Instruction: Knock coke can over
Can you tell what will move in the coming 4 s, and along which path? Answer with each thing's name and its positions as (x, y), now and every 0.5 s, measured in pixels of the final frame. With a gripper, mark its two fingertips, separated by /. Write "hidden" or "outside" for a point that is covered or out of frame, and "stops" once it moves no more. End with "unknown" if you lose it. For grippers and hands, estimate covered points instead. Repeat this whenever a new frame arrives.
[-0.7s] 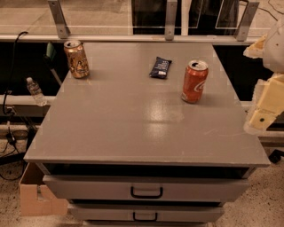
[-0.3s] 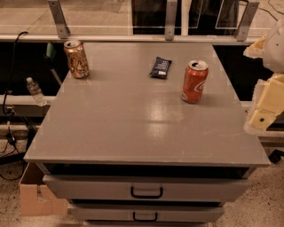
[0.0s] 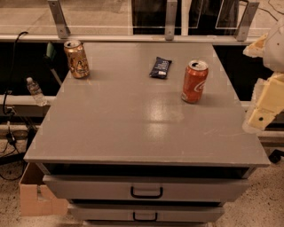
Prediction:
red coke can: (194, 82) (194, 82) (194, 82) (194, 82) (194, 82) (173, 94) (152, 107) stops
robot gripper: (249, 129)/(244, 52) (234, 122)/(241, 59) (219, 115)/(233, 65) (203, 110)/(221, 70) (189, 109)/(205, 77) (172, 107)/(183, 69) (154, 105)/(160, 62) (164, 98)/(171, 55) (174, 92)/(182, 48)

